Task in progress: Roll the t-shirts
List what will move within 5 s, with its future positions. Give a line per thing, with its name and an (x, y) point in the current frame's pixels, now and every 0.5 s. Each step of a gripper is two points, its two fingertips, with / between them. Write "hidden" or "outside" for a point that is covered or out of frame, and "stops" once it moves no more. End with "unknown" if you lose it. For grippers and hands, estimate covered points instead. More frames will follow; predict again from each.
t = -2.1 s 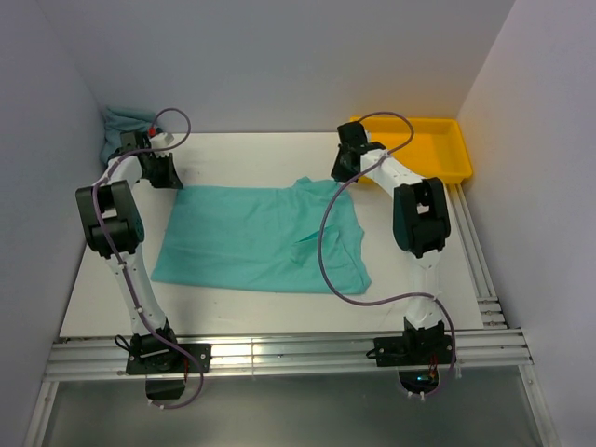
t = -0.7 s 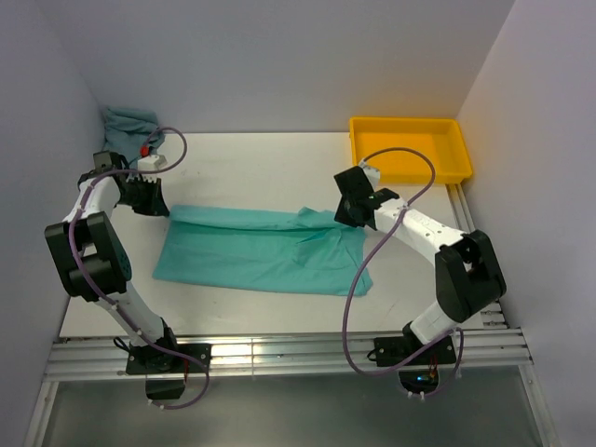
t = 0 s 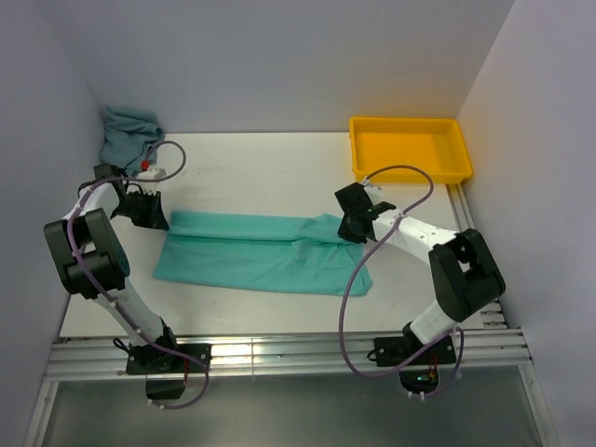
robot's left gripper: (169, 227)/(169, 227) (170, 228)/(170, 228) (167, 213)/(167, 213) (172, 212)/(172, 212) (172, 212)/(172, 212) (168, 238)/(169, 238) (156, 232)/(171, 234) (155, 220)/(171, 223) (153, 233)/(172, 237) (158, 234)/(176, 236) (158, 229)/(177, 230)
robot's right gripper: (346, 236)/(348, 237) (330, 231)/(337, 233) (305, 250)/(308, 250) (295, 247)/(300, 247) (289, 247)/(300, 249) (292, 248)/(309, 251) (302, 219)/(320, 224) (304, 208)/(320, 212) (307, 220)/(315, 221) (313, 229)/(314, 229) (307, 246)/(311, 246)

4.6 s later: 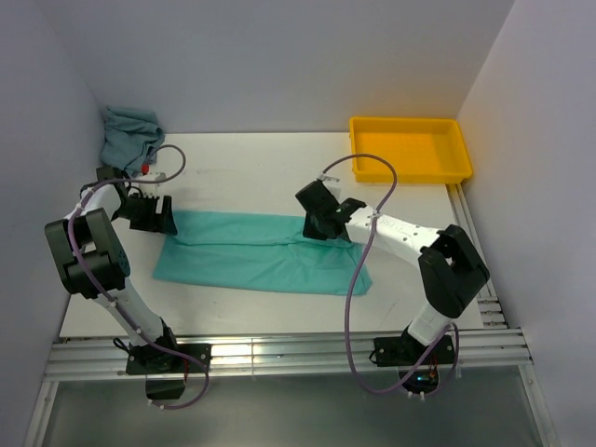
robot's left gripper: (158, 230)/(177, 232) (157, 229)/(176, 230) (156, 230)/(175, 231) (148, 229)/(169, 230) (135, 234)/(156, 232) (143, 215)/(164, 216) (208, 185)/(225, 192) (269, 199)/(284, 208) (295, 215)/(308, 225) (306, 224)/(310, 227) (305, 232)/(307, 233)
robot's right gripper: (310, 233)/(311, 233) (304, 239)/(312, 240) (289, 219)/(300, 220) (289, 233)/(298, 234) (287, 230)/(296, 232) (289, 228)/(303, 230) (313, 214)/(329, 219) (332, 236)/(346, 241) (336, 231)/(349, 236) (344, 229)/(357, 236) (344, 229)/(357, 235)

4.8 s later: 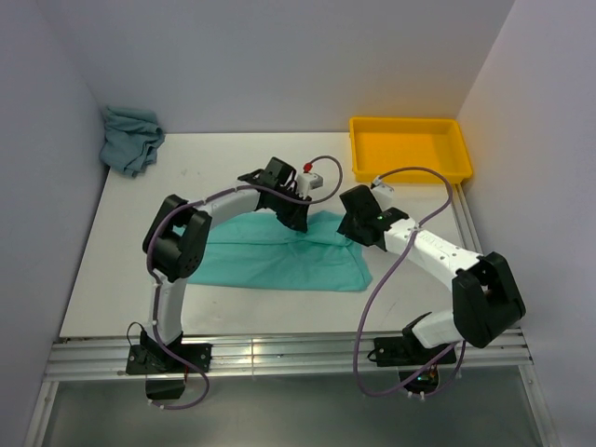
robot's left gripper: (306, 230)/(307, 231) (304, 239)/(306, 242) (301, 256)/(303, 261) (299, 253)/(305, 266) (306, 242)/(311, 255) (309, 246)/(316, 255) (306, 249)/(314, 260) (305, 250)/(315, 262) (305, 236)/(315, 246) (298, 252)/(304, 257) (296, 256)/(302, 261)
robot's right gripper: (345, 229)/(358, 236) (344, 231)/(356, 237) (344, 228)/(357, 234) (339, 234)/(352, 240) (346, 249)/(349, 250) (346, 246)/(351, 249) (346, 234)/(351, 236) (331, 238)/(334, 240) (333, 254)/(336, 256) (339, 252)/(342, 254) (343, 246)/(346, 248)

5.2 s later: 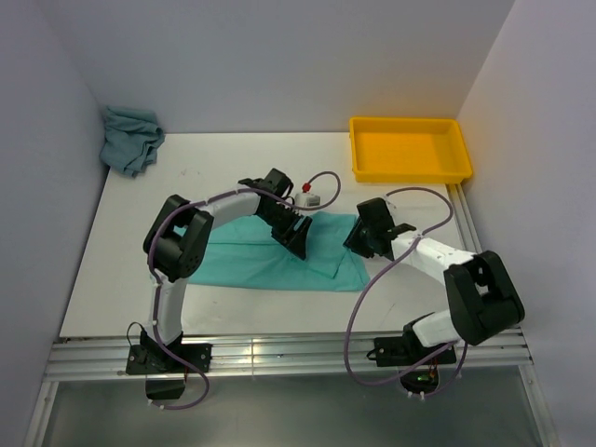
turquoise t-shirt: (262, 250) (262, 250) (261, 250) (263, 251) (263, 251) (263, 251) (273, 250) (315, 243) (324, 241) stops
robot's left gripper: (296, 251)/(305, 257) (281, 214)/(292, 220) (209, 198)/(223, 202) (177, 220)/(192, 223) (171, 225)/(186, 227) (163, 226)/(178, 227) (161, 222)/(176, 224) (160, 222)/(176, 224) (170, 224)/(184, 224) (209, 211)/(221, 210) (222, 214)/(233, 213)
robot's right gripper: (345, 244)/(353, 248) (344, 244)/(360, 253) (347, 250)/(349, 251) (379, 248)/(382, 249) (346, 240)/(363, 247) (340, 252)/(351, 255) (354, 251)/(354, 251) (393, 233)/(393, 233) (390, 231)/(404, 236) (289, 239)/(301, 241) (219, 254)/(231, 255)

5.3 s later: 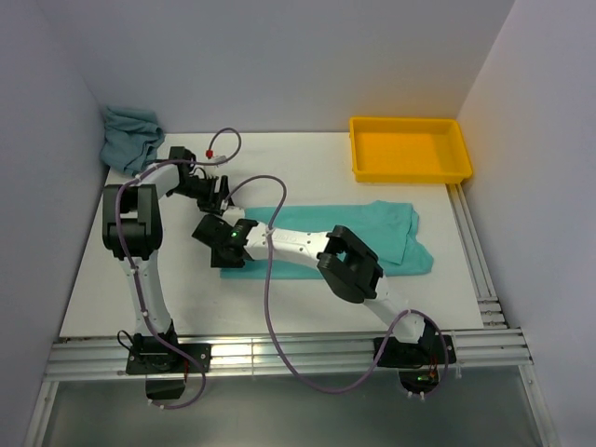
robot's left gripper: (228, 215)/(238, 214) (234, 218)/(237, 218) (227, 221)/(227, 221) (216, 220)/(216, 220) (223, 210)/(223, 210) (228, 207)/(229, 208) (231, 206)/(236, 208) (230, 201)/(245, 206) (231, 194)/(250, 200) (210, 182)/(222, 185) (204, 223)/(205, 223)
robot's right gripper: (219, 265)/(230, 265) (218, 275)/(230, 274) (222, 278)/(222, 278) (213, 274)/(213, 274) (221, 267)/(221, 267) (228, 264)/(228, 264) (238, 265)/(238, 265) (241, 267)/(241, 267) stops

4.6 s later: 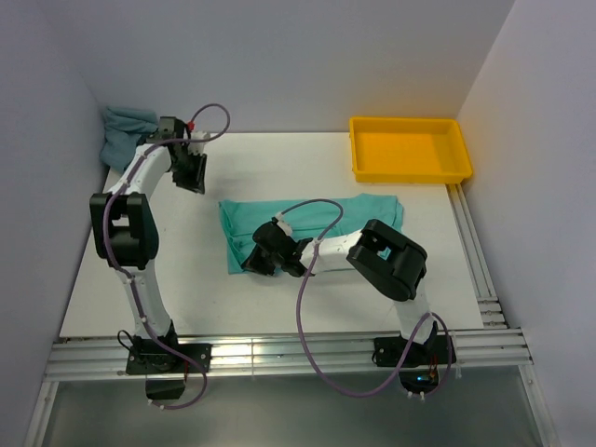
robot's left gripper: (200, 192)/(205, 192) (208, 224)/(209, 224) (222, 219)/(224, 220) (233, 213)/(235, 213) (239, 212)/(240, 213) (244, 216)/(245, 216) (246, 216)/(247, 217) (247, 217)/(248, 217) (247, 214)/(249, 214) (239, 203)/(250, 204) (233, 208)/(246, 210)
robot's right gripper: (244, 266)/(244, 266) (244, 266)/(244, 266) (244, 266)/(244, 266) (244, 266)/(244, 266) (245, 262)/(250, 265) (225, 241)/(232, 243) (218, 241)/(227, 242) (224, 250)/(234, 250) (238, 258)/(238, 258) (250, 259)/(250, 259) (252, 258)/(252, 258)

